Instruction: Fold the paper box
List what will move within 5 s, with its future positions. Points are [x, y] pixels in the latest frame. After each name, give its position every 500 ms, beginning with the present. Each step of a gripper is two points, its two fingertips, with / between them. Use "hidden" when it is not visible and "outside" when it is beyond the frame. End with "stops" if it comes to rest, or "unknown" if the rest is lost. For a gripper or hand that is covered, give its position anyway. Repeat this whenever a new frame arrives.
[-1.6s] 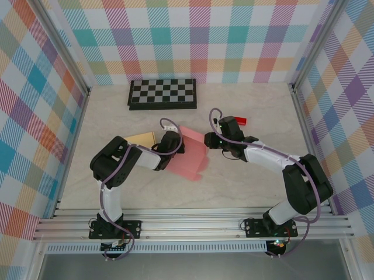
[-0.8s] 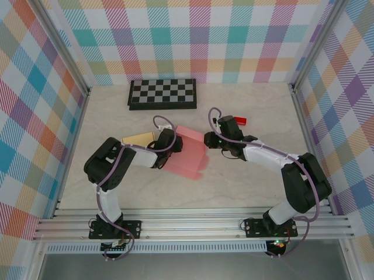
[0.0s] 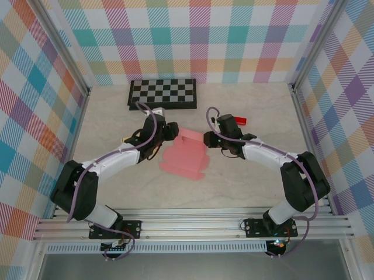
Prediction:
pink paper box: [186, 152] [186, 152] [185, 151] [187, 149] [194, 153] [194, 154] [195, 154] [195, 155] [192, 155] [186, 155] [192, 160]
robot's left gripper: [164, 128]/[174, 126] [167, 132]/[177, 133] [167, 138]/[179, 141] [174, 128]/[183, 130] [168, 125]/[179, 128] [162, 140]/[174, 138] [160, 144]/[173, 142] [151, 140]/[164, 138] [162, 141]/[173, 138] [183, 155]/[192, 154] [204, 151]/[213, 150]
robot's right gripper: [205, 139]/[209, 139] [205, 139]/[209, 138] [203, 136]/[207, 135] [206, 127]/[209, 127] [211, 140]/[214, 139] [211, 137]/[215, 136] [213, 128]/[219, 127] [225, 135]/[231, 133] [215, 166]/[220, 164] [211, 136]/[217, 135] [195, 119]/[200, 118]

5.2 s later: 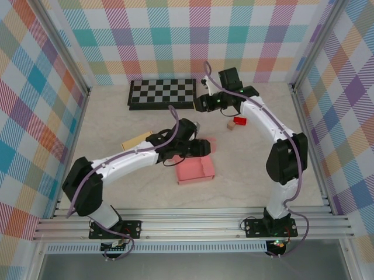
robot's left gripper: [198, 150]/[209, 149] [158, 171]/[170, 169] [170, 172]/[182, 168] [176, 172]/[187, 168] [173, 172]/[182, 168] stops
robot's right gripper: [195, 106]/[200, 105] [221, 133]/[228, 131] [213, 160]/[219, 159] [209, 161]/[216, 160] [215, 153]/[223, 150] [212, 158]/[219, 157] [207, 167]/[214, 165] [207, 170]/[214, 168] [210, 167]/[211, 167] [209, 167]/[212, 166] [202, 167]/[209, 165]

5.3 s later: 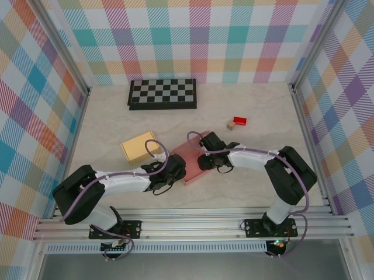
robot's left gripper: [176, 173]/[182, 170] [173, 169]/[180, 166] [148, 162]/[162, 155] [151, 153]/[167, 142] [168, 160]/[181, 145] [173, 160]/[185, 146] [177, 136]/[192, 142] [197, 139]/[201, 151] [202, 147]/[202, 148] [195, 146]/[195, 147] [193, 144]/[194, 145]
robot's right gripper: [202, 164]/[209, 161] [207, 155]/[218, 152] [215, 132]/[234, 127] [215, 107]/[232, 109] [195, 128]/[210, 130] [197, 141]/[213, 145] [214, 132]/[232, 126] [222, 139]/[236, 128] [223, 150]/[234, 142] [217, 153]/[223, 142] [211, 153]/[216, 141]

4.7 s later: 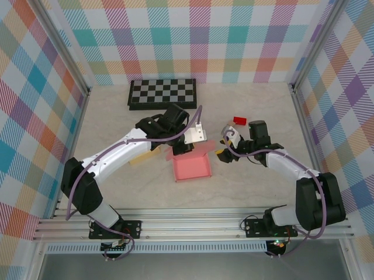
pink paper box: [191, 160] [194, 160] [200, 152] [201, 158] [200, 163] [195, 165] [191, 168] [187, 168] [186, 166] stops
robot's left gripper: [192, 144]/[193, 145] [194, 143]/[194, 144] [197, 134]/[197, 134] [197, 133]/[198, 133] [195, 146]/[195, 146] [192, 147]/[193, 147] [193, 147]/[193, 148] [193, 146]/[193, 147] [193, 143]/[193, 143] [190, 141]/[190, 142] [190, 141]/[190, 142]
robot's right gripper: [215, 153]/[220, 143] [211, 149]/[215, 141] [210, 137]/[212, 136] [205, 138]/[212, 134] [218, 141]/[223, 131] [220, 141]/[223, 129] [209, 156]/[209, 143] [207, 157]/[207, 147] [205, 154]/[205, 144] stops

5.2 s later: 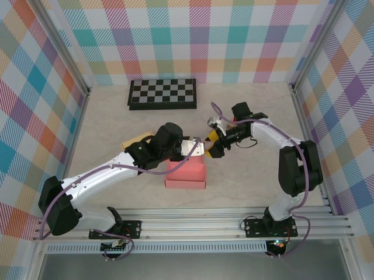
pink paper box: [186, 166] [186, 166] [193, 144] [196, 150] [195, 155] [194, 158] [195, 159] [195, 160] [193, 159] stops
robot's left gripper: [191, 142]/[191, 142] [190, 142]/[190, 142] [194, 139]/[194, 140] [193, 138]/[193, 139] [194, 140]/[194, 141] [193, 140]/[193, 141] [194, 140]/[194, 141] [193, 138]/[194, 141] [144, 113]/[162, 112] [162, 137]/[178, 129] [174, 145]/[184, 140]
robot's right gripper: [204, 153]/[205, 142] [203, 152]/[205, 140] [221, 132]/[229, 116] [222, 138]/[226, 122] [213, 147]/[215, 131] [206, 150]/[206, 137] [204, 148]/[204, 141] [204, 145]/[204, 145] [205, 149]/[205, 148] [201, 147]/[201, 146] [201, 147]/[201, 147]

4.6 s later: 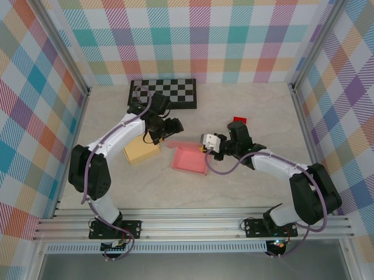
pink paper box: [191, 157] [191, 158] [193, 160] [193, 165] [188, 164] [185, 165] [185, 166] [187, 165] stops
robot's left gripper: [165, 140]/[180, 132] [174, 145]/[183, 140] [176, 154]/[183, 152] [176, 158]/[182, 158] [167, 162]/[174, 161] [163, 166]/[170, 164] [156, 169]/[169, 166] [161, 178]/[173, 175] [167, 177]/[174, 176] [166, 175]/[174, 174] [166, 174]/[173, 174]
robot's right gripper: [200, 147]/[201, 147] [201, 148]/[201, 147] [205, 159]/[206, 155] [211, 169]/[213, 153] [208, 156]/[219, 145] [197, 159]/[209, 158] [195, 163]/[206, 163] [197, 162]/[208, 161] stops

